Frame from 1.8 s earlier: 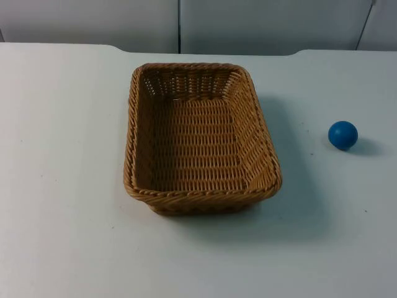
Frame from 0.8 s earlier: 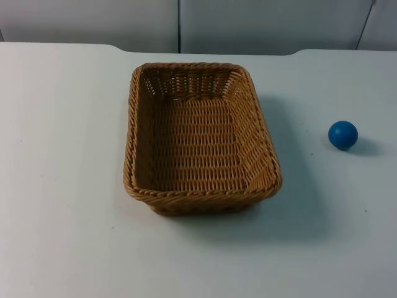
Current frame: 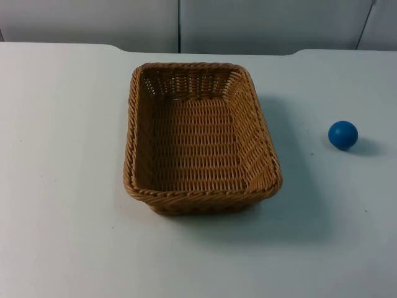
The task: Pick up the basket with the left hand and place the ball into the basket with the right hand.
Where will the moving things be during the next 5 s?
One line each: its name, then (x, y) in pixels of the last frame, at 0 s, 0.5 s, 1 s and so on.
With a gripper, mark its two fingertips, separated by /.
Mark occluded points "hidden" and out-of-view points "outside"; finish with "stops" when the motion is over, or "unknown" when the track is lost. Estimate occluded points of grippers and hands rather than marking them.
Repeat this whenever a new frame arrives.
brown wicker basket: (200, 139) (200, 139) (200, 139) (200, 139) (200, 139) (202, 139) (198, 117) (189, 88) (170, 66) (165, 71) (166, 66)
robot's left gripper: outside (58, 68)/(121, 58) (101, 121)/(158, 118) (111, 125)/(166, 131) (119, 138)/(160, 140) (135, 139)/(144, 139) (139, 123)/(147, 122) (129, 68)/(137, 65) (112, 54)/(119, 51) (111, 52)/(119, 49) (111, 45)/(119, 42)

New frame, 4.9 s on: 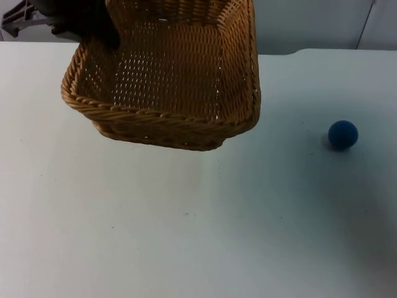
brown wicker basket: (166, 66) (167, 65) (166, 72) (166, 72) (166, 72) (166, 75) (166, 77) (167, 78) (170, 77) stops
blue ball: (343, 135) (343, 135) (343, 135) (343, 135) (343, 135) (343, 136) (343, 136) (338, 118) (314, 35) hidden (210, 3)
robot's left gripper: (111, 48)/(119, 45) (112, 48)/(119, 45) (112, 54)/(120, 51) (112, 55)/(119, 52) (112, 55)/(119, 52) (113, 61)/(120, 58) (113, 61)/(120, 58) (113, 62)/(120, 59) (116, 60)/(123, 57) stops
robot's right gripper: outside outside (364, 83)/outside (356, 107)/outside (347, 109)/outside (333, 122)/(384, 121) (346, 124)/(372, 125) (356, 111)/(384, 111) (356, 3)/(388, 2) outside outside

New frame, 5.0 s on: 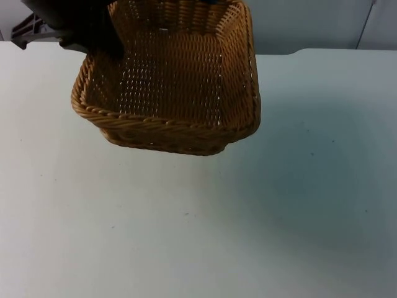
brown wicker basket: (169, 74) (169, 74) (169, 75) (167, 76) (167, 77) (167, 77) (166, 79) (165, 80) stops
blue ball: (211, 0) (192, 43) (193, 56) (209, 116) (188, 121) (205, 124) (207, 124) (206, 126) (206, 127) stops
robot's right gripper: outside (191, 26)/(218, 12) (187, 31)/(214, 18) (173, 37)/(227, 12) (178, 25)/outside outside outside outside outside outside outside

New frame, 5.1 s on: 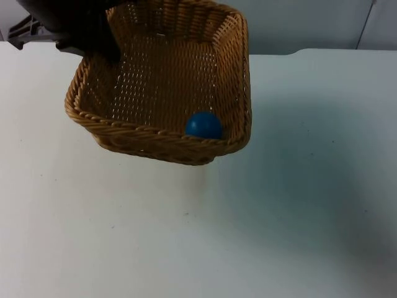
brown wicker basket: (163, 82) (168, 99) (189, 120) (186, 123) (184, 125) stops
blue ball: (203, 129) (205, 148) (228, 160) (224, 164) (192, 166) (154, 166) (164, 166) (165, 166) (157, 166) stops
robot's left gripper: (112, 60)/(120, 58) (120, 88)/(127, 86) (141, 119)/(147, 116) (137, 118)/(143, 115) (119, 137)/(168, 118) (60, 100)/(120, 101) outside outside outside outside outside

